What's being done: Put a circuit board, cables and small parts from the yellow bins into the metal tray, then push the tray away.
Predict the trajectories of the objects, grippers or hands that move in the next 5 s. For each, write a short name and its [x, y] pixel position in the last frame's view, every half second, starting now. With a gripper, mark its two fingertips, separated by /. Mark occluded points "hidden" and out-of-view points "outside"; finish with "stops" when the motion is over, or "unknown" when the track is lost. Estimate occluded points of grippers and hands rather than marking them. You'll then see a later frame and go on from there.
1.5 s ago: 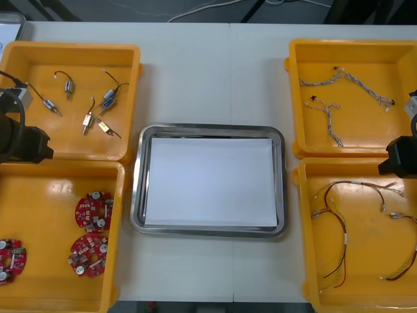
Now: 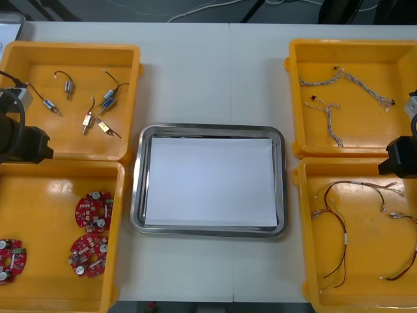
robot's left gripper: [51, 155]/[28, 154] [51, 155]/[28, 154] [51, 155]/[28, 154] [51, 155]/[28, 154] [53, 159]/[31, 159] [44, 169]/[20, 169] [10, 204]/outside outside outside [8, 256]/outside [11, 269]/outside
robot's right gripper: [380, 172]/[406, 174] [380, 172]/[406, 174] [380, 172]/[406, 174] [380, 172]/[406, 174] [381, 182]/[406, 184] [409, 199]/outside [412, 212]/outside [416, 230]/outside [414, 243]/outside [397, 253]/outside [391, 258]/[412, 273]

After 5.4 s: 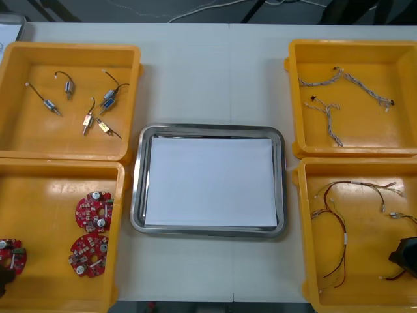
round red circuit board: [6, 261] [6, 261] [6, 261] [6, 261] [7, 261] [12, 255] [25, 247] [39, 239] [46, 235] [44, 236] [42, 237]
red, black and yellow cable: [407, 246] [406, 246] [402, 243] [389, 235] [369, 239] [365, 235] [368, 235] [371, 235] stops
robot's left gripper: [14, 274]/outside [19, 277]/outside [19, 279]/outside [16, 279]/outside [17, 274]/[5, 275] [16, 272]/[8, 273] [27, 260]/[20, 260] [51, 248]/[44, 247] [59, 251]/[52, 250] [62, 252]/[46, 251] [43, 256]/[23, 254]
robot's right gripper: [392, 259]/[410, 272] [400, 268]/[400, 268] [399, 260]/[399, 260] [380, 250]/[380, 250] [356, 254]/[358, 256] [350, 242]/[371, 257] [358, 226]/[375, 245] [371, 221]/[384, 243] [367, 219]/[378, 240] [370, 226]/[380, 248] [371, 228]/[381, 250]

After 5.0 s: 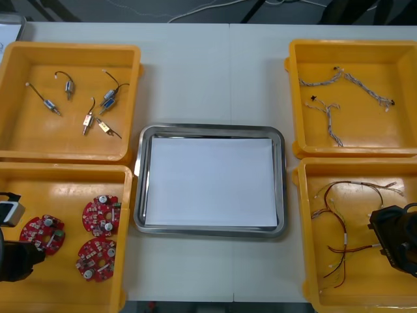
round red circuit board: [42, 237] [42, 237] [42, 237] [42, 237] [42, 237] [42, 237] hidden hidden hidden [22, 216] [51, 195]
red, black and yellow cable: [372, 235] [372, 235] [372, 235] [372, 236] [373, 236] [385, 232] [395, 216] [395, 201] [388, 199] [382, 195] [381, 195]
robot's left gripper: [43, 256]/[23, 254] [33, 235]/[13, 233] [32, 220]/[12, 234] [36, 223]/[15, 237] [44, 224]/[27, 242] [53, 227]/[37, 245] [64, 229]/[51, 245] [60, 232]/[58, 234] [54, 228]/[52, 231] [18, 231]/[14, 232] [50, 214]/[46, 215]
robot's right gripper: [371, 228]/[381, 250] [367, 233]/[378, 255] [365, 232]/[374, 254] [369, 242]/[369, 242] [375, 246]/[375, 247] [396, 236]/[397, 237] [409, 223]/[409, 224] [404, 200]/[405, 200] [400, 195]/[401, 195] [389, 190]/[389, 190] [388, 190]/[389, 189]

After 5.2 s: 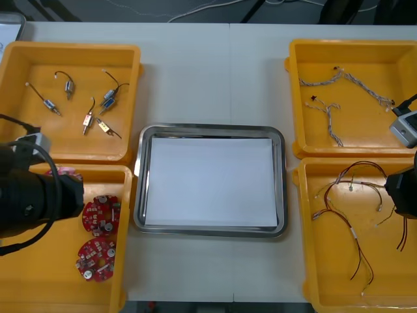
round red circuit board: [63, 187] [113, 176] [132, 173] hidden hidden hidden hidden hidden hidden hidden hidden
robot's left gripper: [73, 203]/[70, 203] [121, 195]/[117, 195] [138, 193]/[135, 193] [155, 191]/[152, 191] [171, 204]/[168, 204] [173, 215]/[170, 215] [181, 216]/[178, 216] [184, 214]/[181, 214] [186, 212]/[176, 211] [195, 208]/[172, 207] [180, 190]/[155, 191]

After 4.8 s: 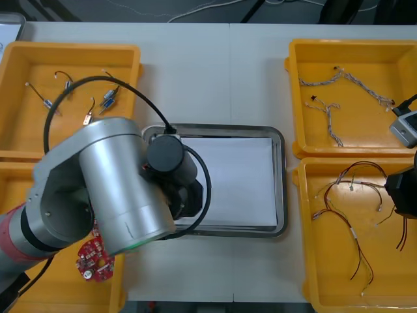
red, black and yellow cable: [380, 195] [361, 195] [325, 195] [284, 197] [247, 200] [235, 206] stops
robot's left gripper: [189, 200]/[165, 200] [154, 171]/[129, 173] [106, 142]/[81, 142] [85, 133]/[60, 133] [82, 130]/[60, 128] [85, 119]/[62, 117] [83, 121]/[61, 120] [94, 122]/[73, 127] [99, 122]/[82, 134] [104, 116]/[88, 129] [105, 122]/[89, 134]
robot's right gripper: [388, 190]/[389, 189] [375, 187]/[375, 186] [328, 189]/[328, 188] [279, 189]/[279, 188] [243, 191]/[244, 190] [231, 198]/[231, 197] [228, 209]/[231, 194] [230, 207]/[235, 186] [239, 184]/[252, 166] [271, 164]/[291, 152] [303, 150]/[328, 146]

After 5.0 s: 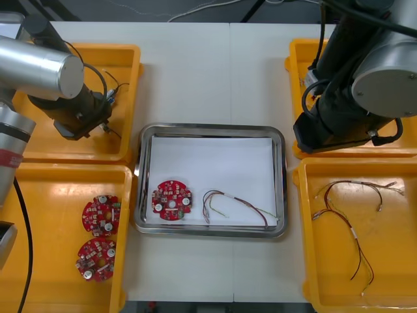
small metal solenoid with wire: [106, 128] [106, 128] [106, 128] [106, 128] [107, 127] [100, 122] [107, 112] [123, 119] [146, 144] [162, 152] [167, 156]
robot's left gripper: [105, 122]/[89, 134] [115, 122]/[99, 134] [115, 123]/[100, 135] [109, 128]/[106, 130] [110, 127]/[106, 130] [102, 121]/[98, 124] [105, 102]/[100, 105] [127, 113]/[122, 115] [147, 148]/[142, 149] [165, 149]/[160, 150] [169, 156]/[165, 157]
robot's right gripper: [303, 150]/[328, 146] [326, 131]/[352, 131] [329, 112]/[354, 116] [340, 107]/[363, 109] [332, 105]/[352, 110] [321, 119]/[340, 123] [316, 116]/[335, 120] [319, 126]/[337, 129] [321, 126]/[334, 128] [327, 126]/[327, 126] [328, 117]/[328, 117]

